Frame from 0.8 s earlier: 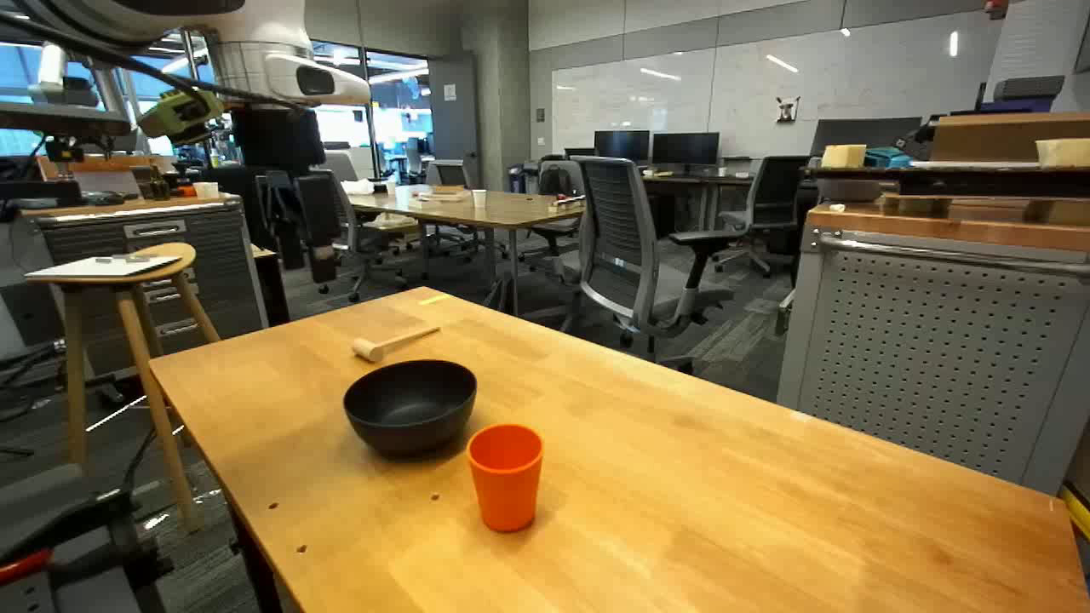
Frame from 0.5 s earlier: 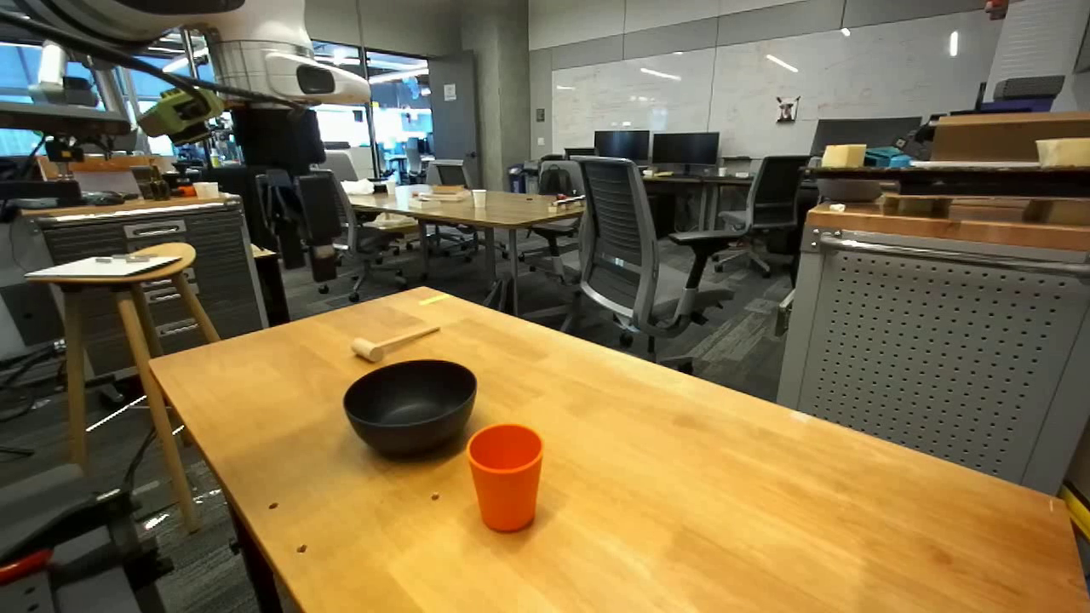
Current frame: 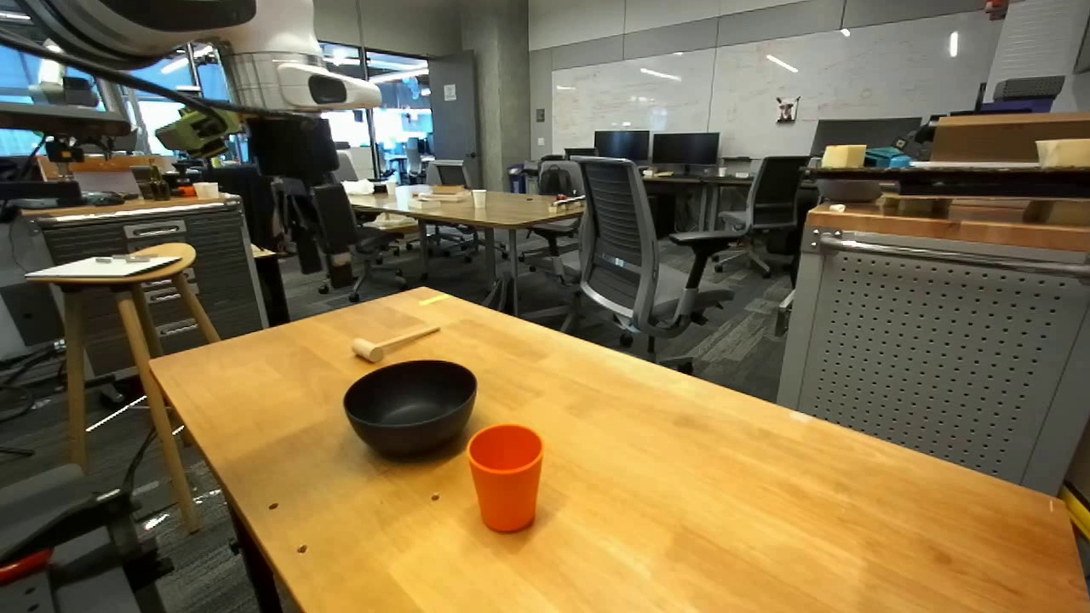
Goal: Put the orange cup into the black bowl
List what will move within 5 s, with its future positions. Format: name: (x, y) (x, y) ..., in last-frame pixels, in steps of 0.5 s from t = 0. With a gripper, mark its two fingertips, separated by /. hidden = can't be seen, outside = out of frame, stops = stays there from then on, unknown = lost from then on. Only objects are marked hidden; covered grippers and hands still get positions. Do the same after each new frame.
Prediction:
orange cup: (506, 477) (506, 477) (506, 476) (514, 470) (534, 463) (543, 463) (536, 459) (530, 456) stops
gripper: (345, 286)/(316, 274) (444, 350)/(415, 327) (482, 432)/(456, 397) (521, 446)/(502, 420) (537, 440)/(534, 434) (552, 434)/(550, 428) (529, 343)/(526, 338) (485, 311)/(482, 306) (504, 384)/(490, 361) (488, 405)/(471, 382) (499, 400)/(481, 376)

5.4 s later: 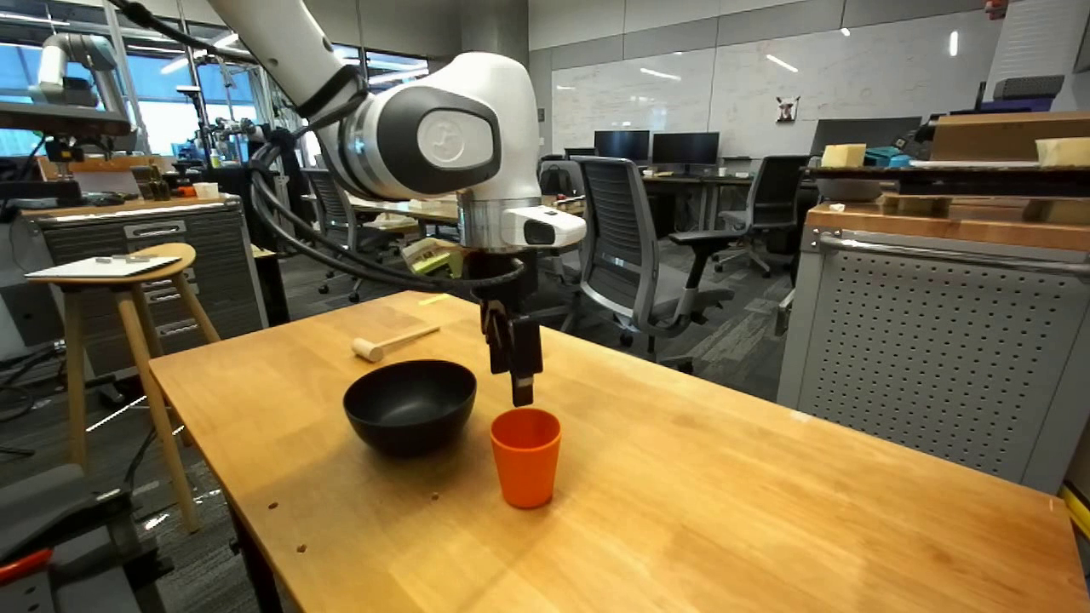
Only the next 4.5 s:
orange cup: (526, 456) (531, 455) (536, 454) (544, 451) (550, 424) (495, 386) (406, 381) (376, 393) (388, 403) (393, 405)
gripper: (524, 405)/(501, 376) (535, 438)/(517, 411) (528, 440)/(525, 434) (535, 440)/(533, 437) (549, 415)/(548, 413) (495, 366)/(493, 364) (391, 365)/(391, 364) (367, 383)/(366, 381) (387, 396)/(379, 388) (397, 346)/(375, 329)

